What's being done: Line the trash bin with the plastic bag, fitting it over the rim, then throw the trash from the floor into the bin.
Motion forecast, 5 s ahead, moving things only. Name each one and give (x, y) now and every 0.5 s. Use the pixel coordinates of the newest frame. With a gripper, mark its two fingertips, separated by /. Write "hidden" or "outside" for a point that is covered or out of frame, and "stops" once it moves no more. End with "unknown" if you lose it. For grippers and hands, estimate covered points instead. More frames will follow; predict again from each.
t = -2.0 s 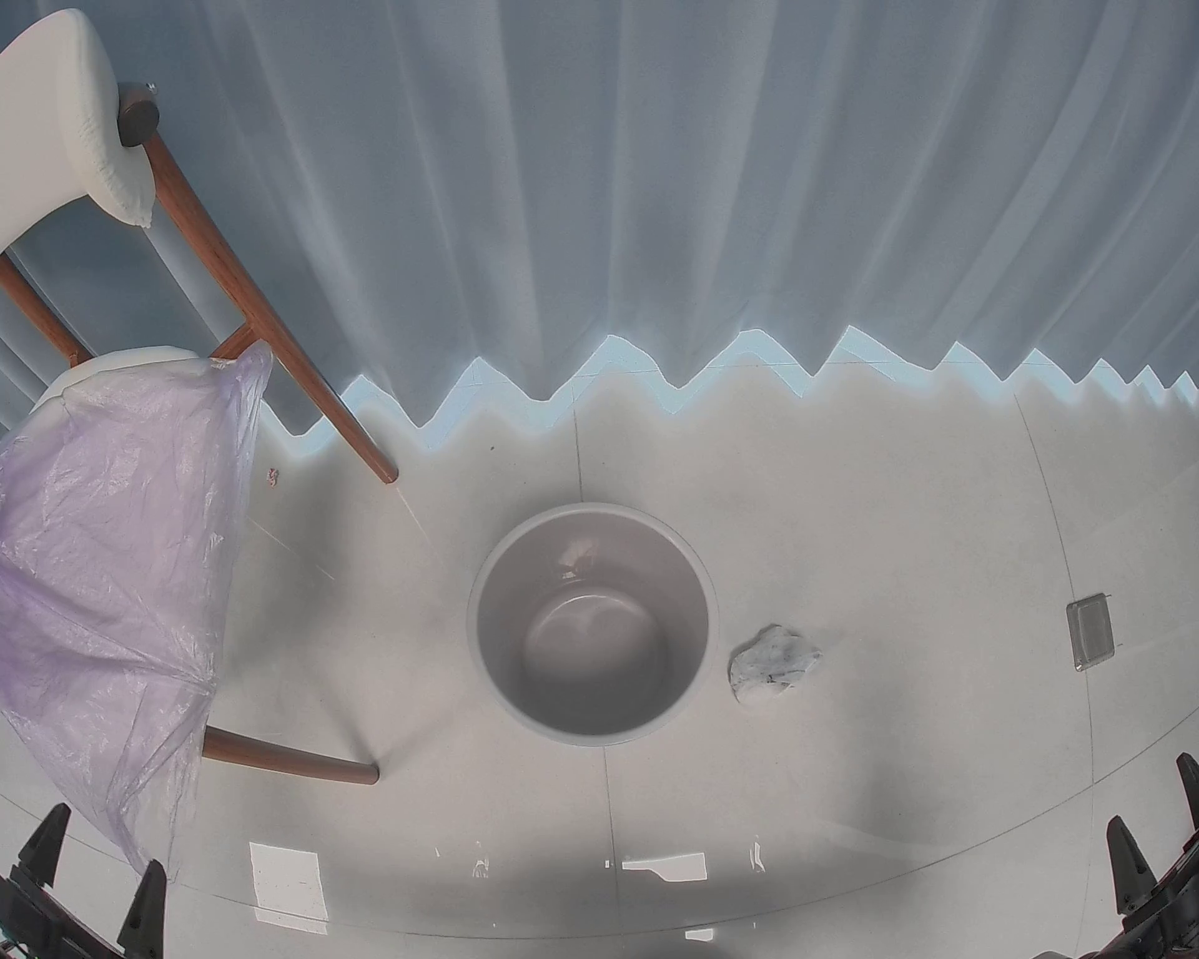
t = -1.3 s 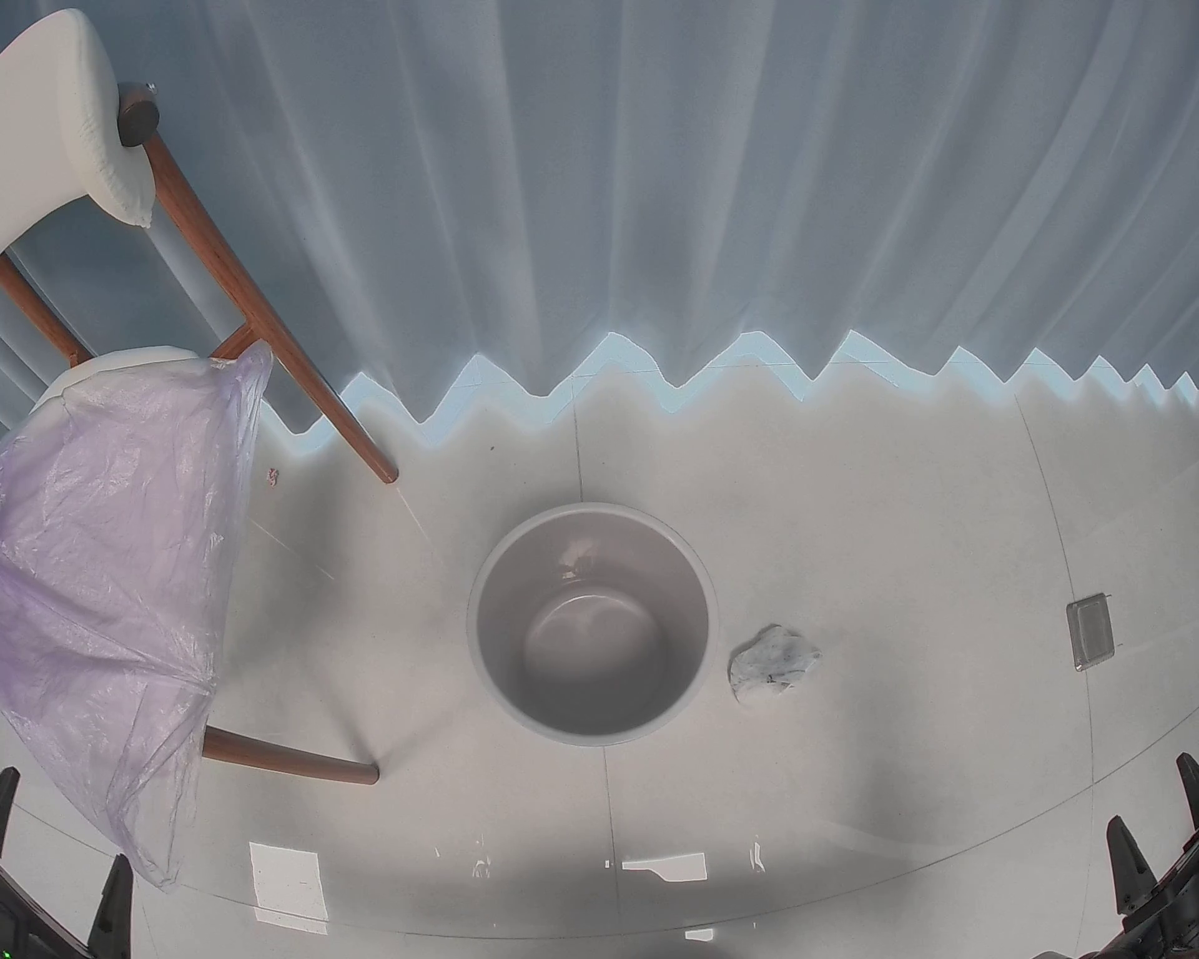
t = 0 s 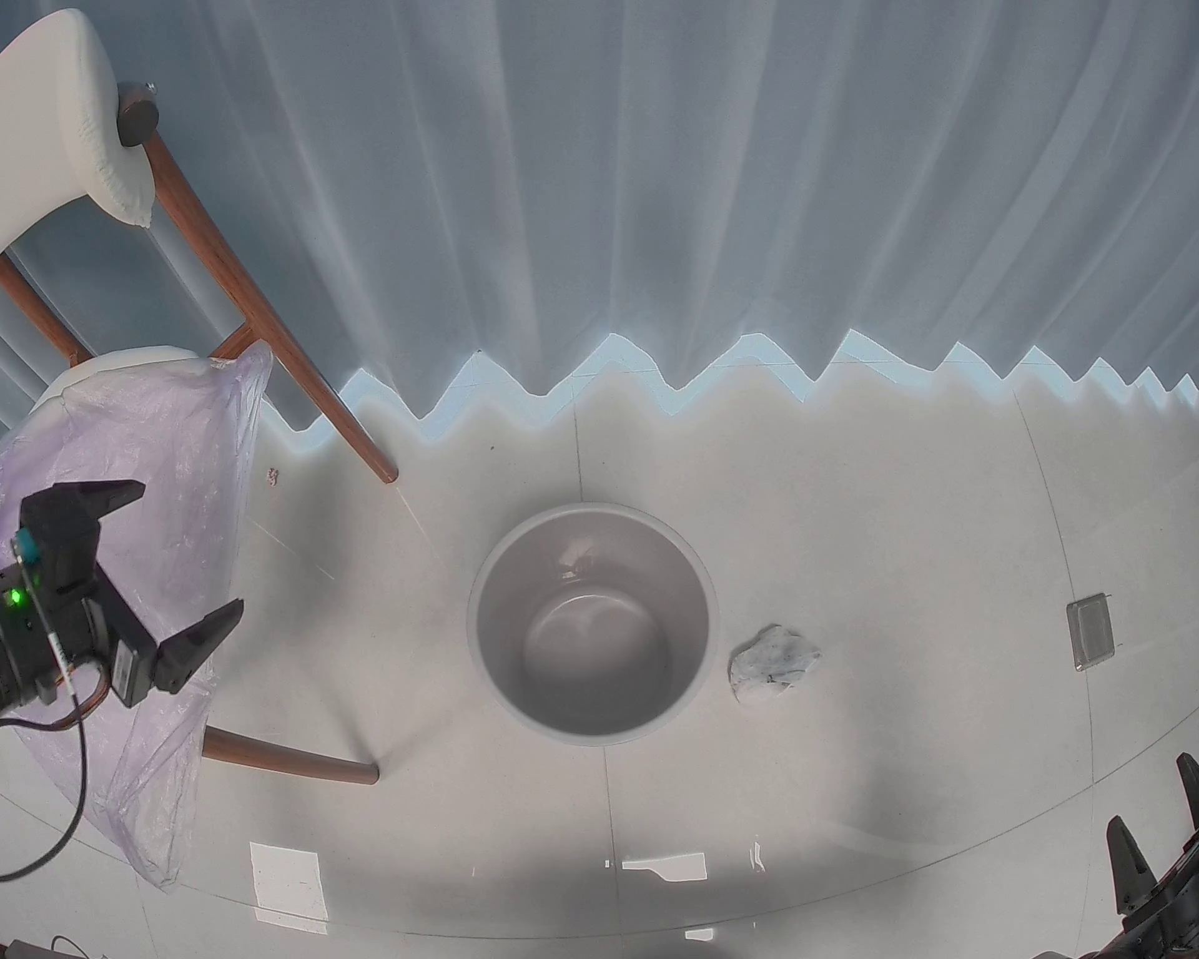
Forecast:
purple plastic bag: (116, 581) (116, 581) (116, 581) (116, 581) (116, 581) (123, 578) (135, 573) (210, 577) (315, 588) (347, 583) (390, 536)
robot's left gripper: (143, 491)/(235, 603) (153, 478)/(255, 575) (180, 529)/(273, 628) (157, 506)/(249, 598) (151, 509)/(237, 598) (189, 542)/(193, 547) (226, 523)/(231, 528) (326, 531)/(332, 536) (432, 589)/(439, 594) (432, 600)/(439, 606) (484, 545)/(491, 551)

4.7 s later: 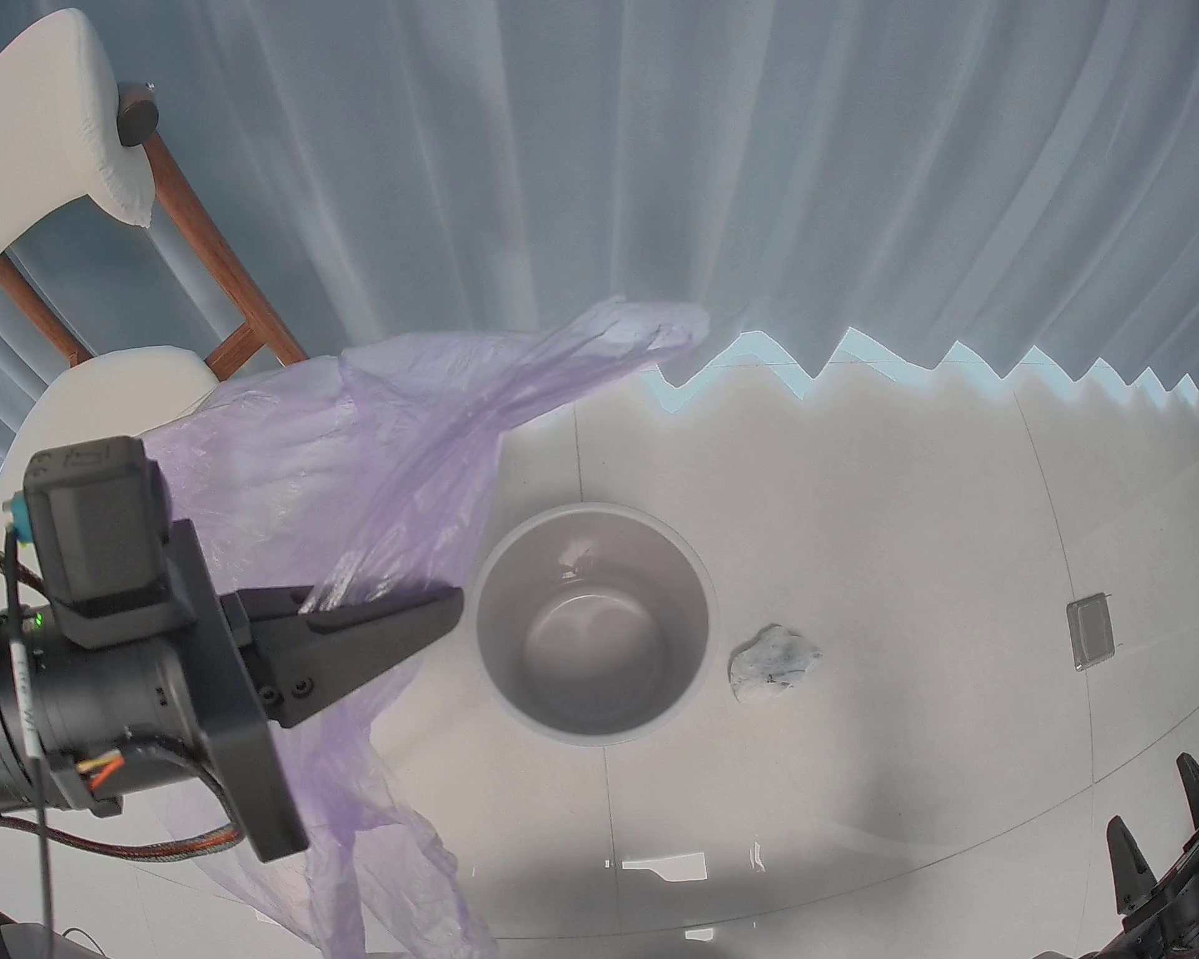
purple plastic bag: (360, 581) (430, 524) (523, 516) (566, 550) (534, 577) (491, 562) (543, 585) (586, 604) (594, 609) (602, 613) (607, 618)
robot's left gripper: (449, 595)/(456, 602) (517, 597)/(524, 605) (594, 539)/(599, 548) (555, 474)/(558, 477) (474, 433)/(478, 434) (486, 455)/(490, 456) (586, 502)/(590, 504) (653, 594)/(658, 595) (604, 609)/(610, 610) (626, 634)/(632, 637) (633, 640)/(639, 643)
robot's right gripper: (1111, 827)/(1175, 766) (1111, 826)/(1175, 766) (1111, 826)/(1175, 766) (1111, 826)/(1175, 766) (1111, 826)/(1175, 766) (1111, 826)/(1175, 766) (1111, 826)/(1175, 766) (1111, 826)/(1175, 766) (1111, 826)/(1175, 766) (1110, 829)/(1174, 765) (1180, 772)/outside

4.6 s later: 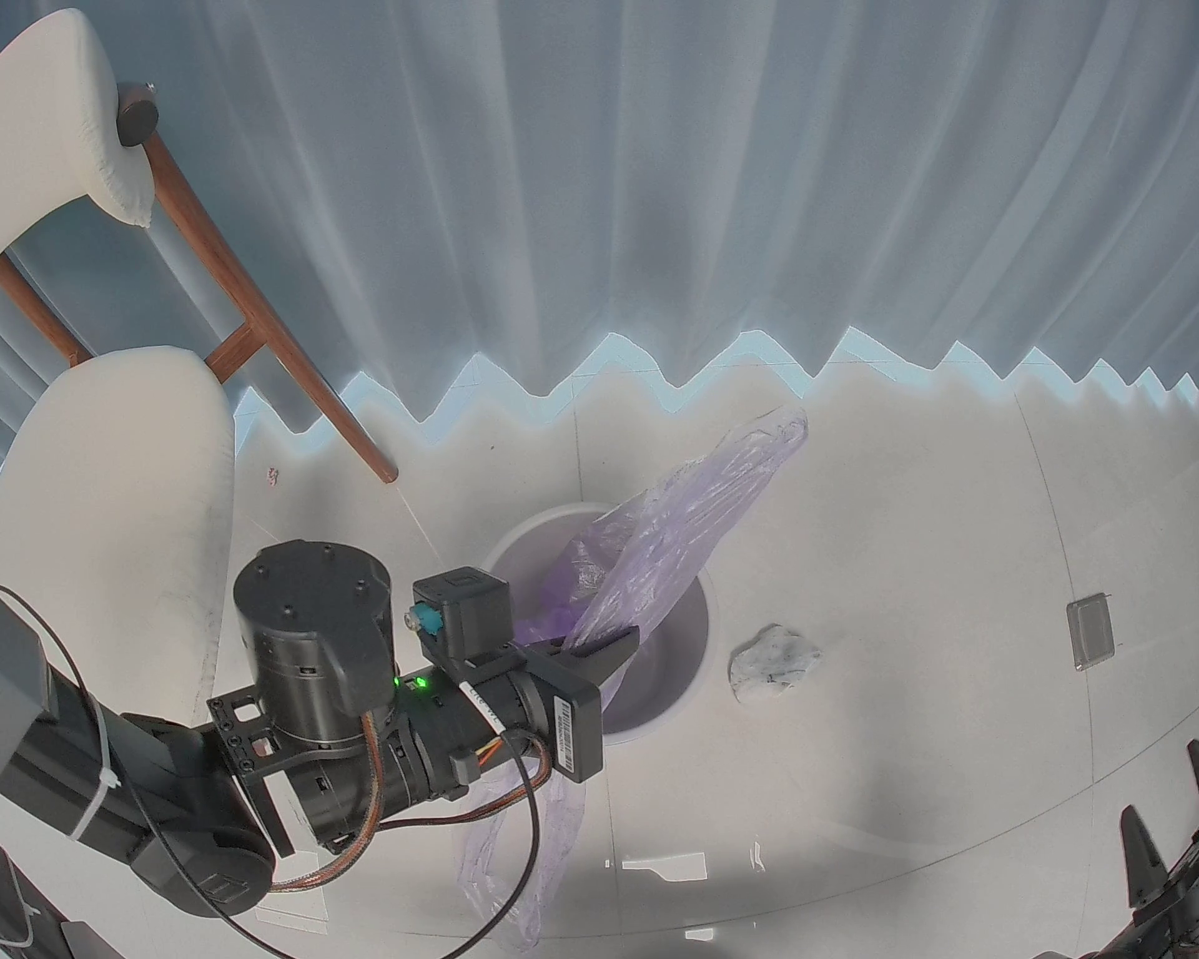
robot's left gripper: (627, 634)/(633, 636) (635, 643)/(641, 645) (643, 654)/(649, 657) (645, 659)/(651, 662) (646, 648)/(652, 651) (649, 639)/(655, 642) (648, 637)/(654, 640) (643, 632)/(649, 634) (640, 623)/(647, 626) (640, 624)/(647, 627) (645, 634)/(651, 636)
robot's right gripper: (1124, 816)/(1186, 752) (1188, 752)/outside (1098, 675)/(1107, 670) (951, 622)/(980, 644) (792, 519)/(856, 570) (742, 448)/(815, 513) (749, 498)/(827, 554) (767, 481)/(843, 541) (774, 498)/(850, 555) (767, 448)/(842, 512) (754, 446)/(830, 510)

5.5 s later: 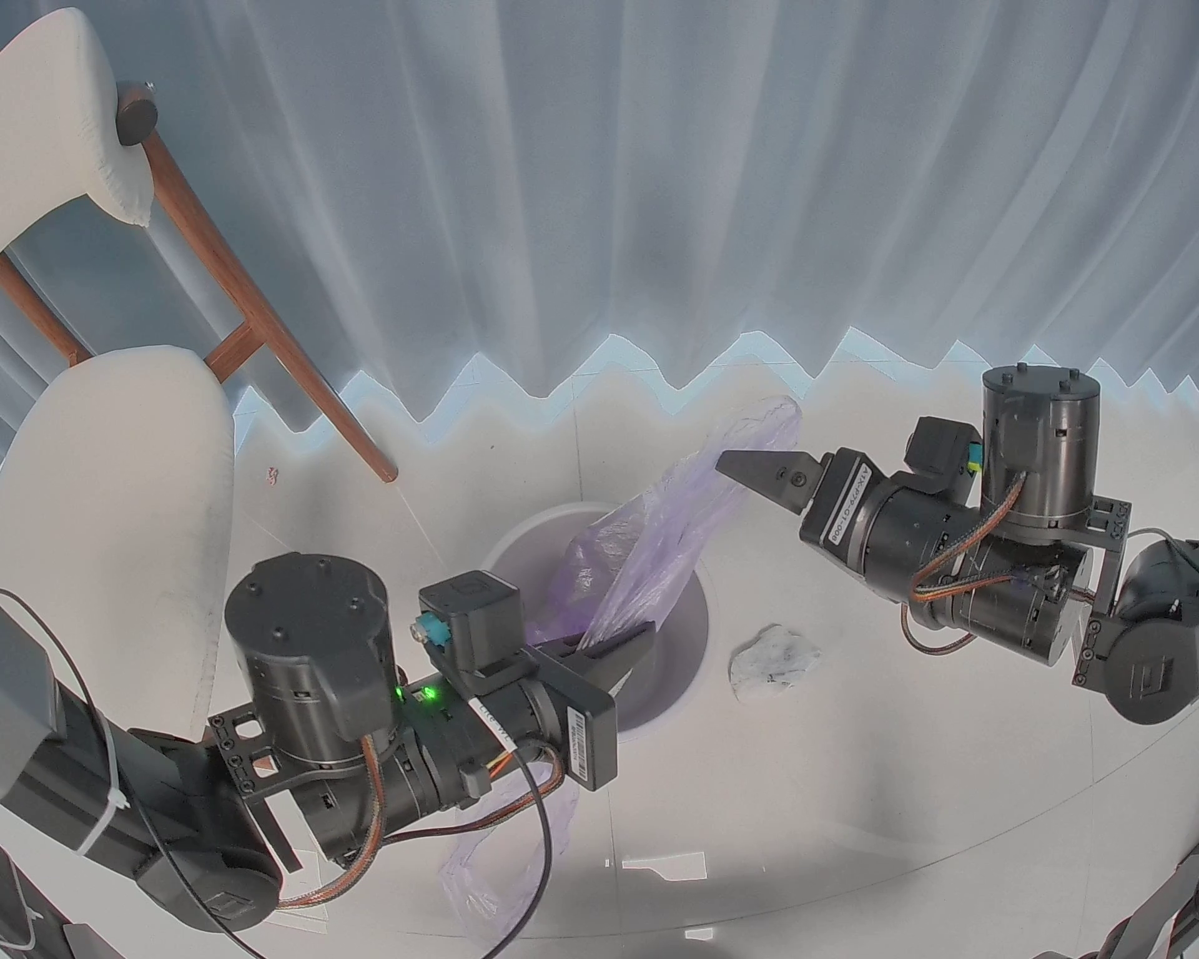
purple plastic bag: (607, 607) (604, 606) (602, 605) (600, 608) (609, 613) (617, 604) (624, 600) (630, 610) (636, 620) stops
robot's left gripper: (644, 629)/(650, 632) (634, 619)/(640, 622) (635, 621)/(641, 623) (635, 616)/(641, 619) (639, 628)/(645, 631) (635, 592)/(682, 613) (561, 546)/(682, 589) (493, 606)/(616, 664) (487, 678)/(601, 740) (540, 703)/(613, 741) (574, 661)/(579, 663)
robot's right gripper: (722, 473)/(805, 531) (738, 479)/(821, 537) (743, 484)/(825, 542) (748, 467)/(825, 524) (782, 469)/(787, 473) (759, 426)/(765, 431) (799, 398)/(803, 402) (804, 407)/(807, 411) (804, 420)/(807, 424) (809, 409)/(812, 413) (803, 434)/(807, 437)

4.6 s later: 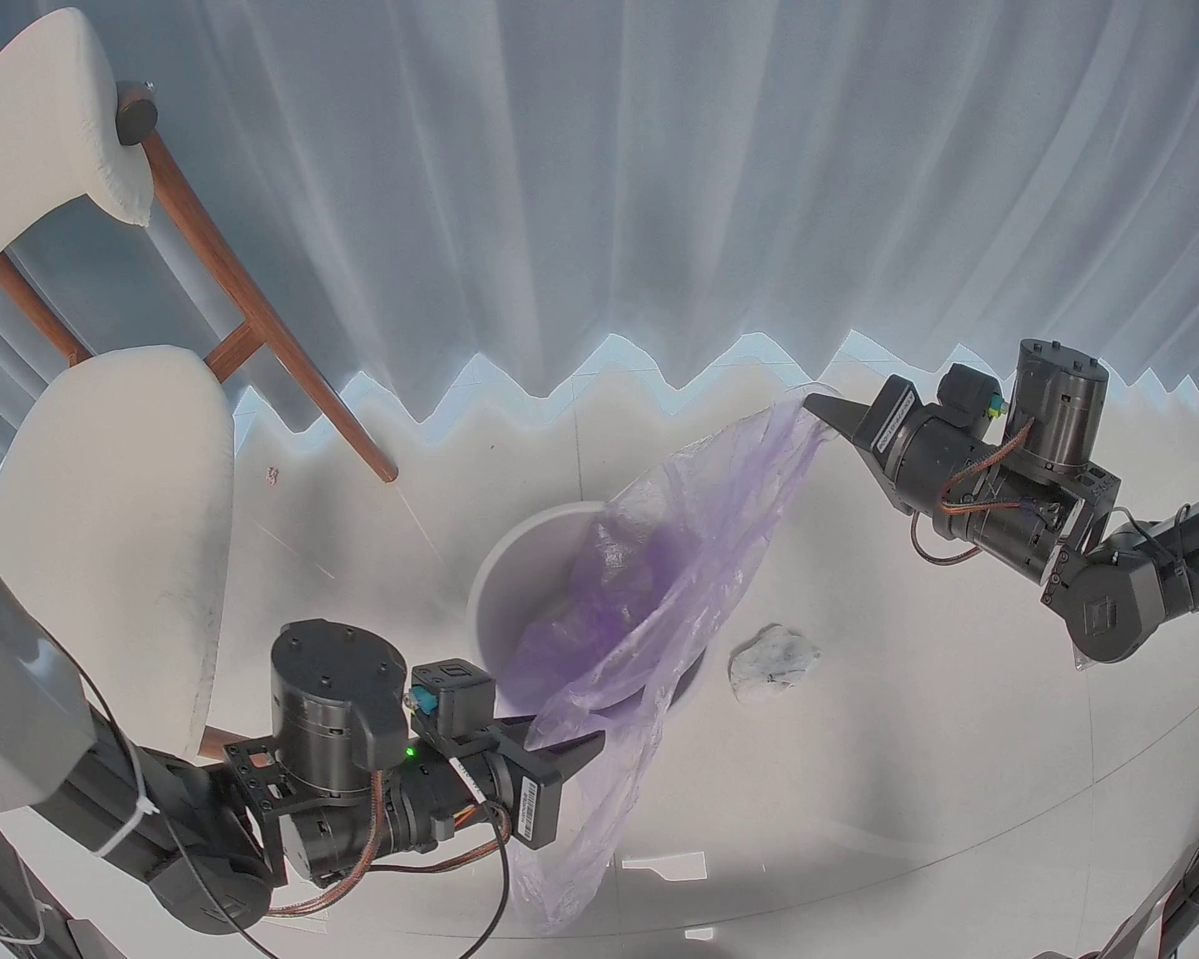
purple plastic bag: (637, 618) (635, 624) (629, 645) (633, 655) (611, 642) (590, 625) stops
robot's left gripper: (569, 721)/(598, 736) (558, 658)/(563, 660) (532, 639)/(538, 641) (582, 600)/(587, 601) (546, 571)/(551, 572) (485, 563)/(490, 563) stops
robot's right gripper: (807, 410)/(810, 414) (801, 445)/(804, 448) (790, 485)/(794, 487) (810, 492)/(814, 494) (792, 500)/(796, 501) (774, 520)/(778, 521) (739, 519)/(780, 533) (743, 498)/(792, 554) (692, 474)/(736, 564) (671, 523)/(718, 604) (692, 572)/(696, 579)

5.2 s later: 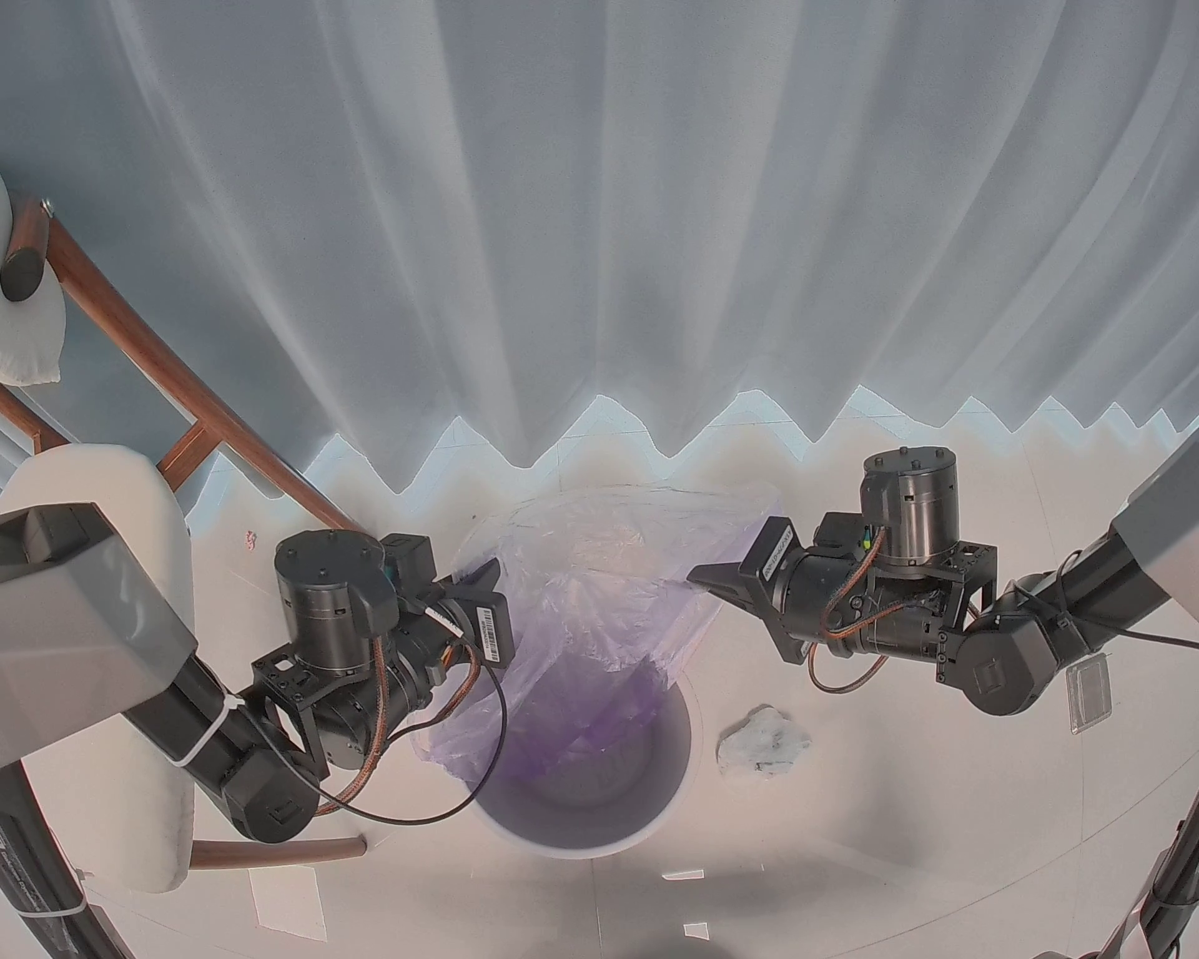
purple plastic bag: (592, 620) (590, 616) (586, 659) (585, 660) (586, 616) (582, 633) (577, 651) stops
robot's left gripper: (488, 567)/(493, 567) (459, 565)/(464, 565) (413, 614)/(418, 615) (405, 581)/(410, 582) (402, 561)/(406, 562) (395, 614)/(400, 614) (396, 618)/(403, 618) (345, 565)/(444, 575) (391, 551)/(499, 583) (436, 629)/(518, 665) (456, 636)/(534, 626)
robot's right gripper: (692, 584)/(695, 588) (717, 658)/(721, 660) (785, 713)/(788, 714) (802, 647)/(806, 648) (788, 585)/(791, 586) (764, 632)/(767, 633) (755, 658)/(758, 659) (706, 652)/(763, 674) (711, 632)/(766, 655) (749, 574)/(798, 604) (798, 514)/(832, 552)

